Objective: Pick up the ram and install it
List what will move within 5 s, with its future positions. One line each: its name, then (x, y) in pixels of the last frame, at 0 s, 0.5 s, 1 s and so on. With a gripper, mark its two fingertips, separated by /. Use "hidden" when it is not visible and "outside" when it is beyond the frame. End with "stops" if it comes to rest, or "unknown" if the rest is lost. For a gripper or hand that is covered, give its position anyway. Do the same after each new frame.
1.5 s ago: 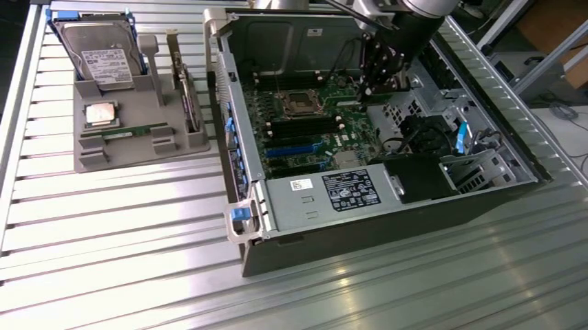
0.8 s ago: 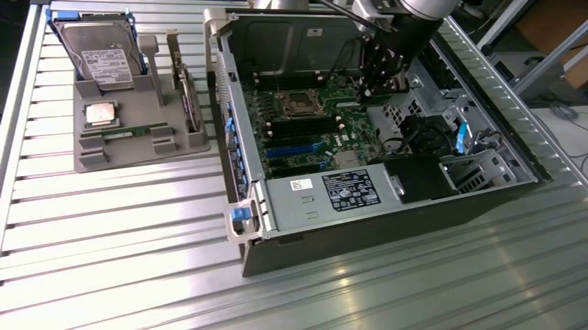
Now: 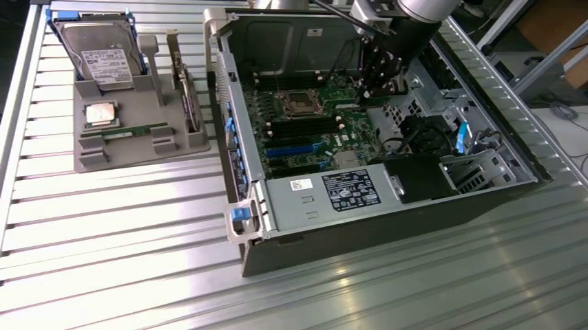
green RAM stick: (356, 105) (352, 106) (348, 108) (344, 109) (339, 111) (334, 112) (329, 115) (325, 117) (321, 118) (316, 120) (314, 121)
black robot gripper: (359, 104)/(356, 100) (355, 105)/(353, 101) (352, 107)/(349, 103) (348, 108)/(345, 104) (343, 110)/(340, 106) (337, 111)/(335, 108) (333, 114)/(330, 110) (329, 115)/(326, 111) (324, 117)/(322, 113) (320, 119)/(317, 115) (318, 120)/(315, 116)

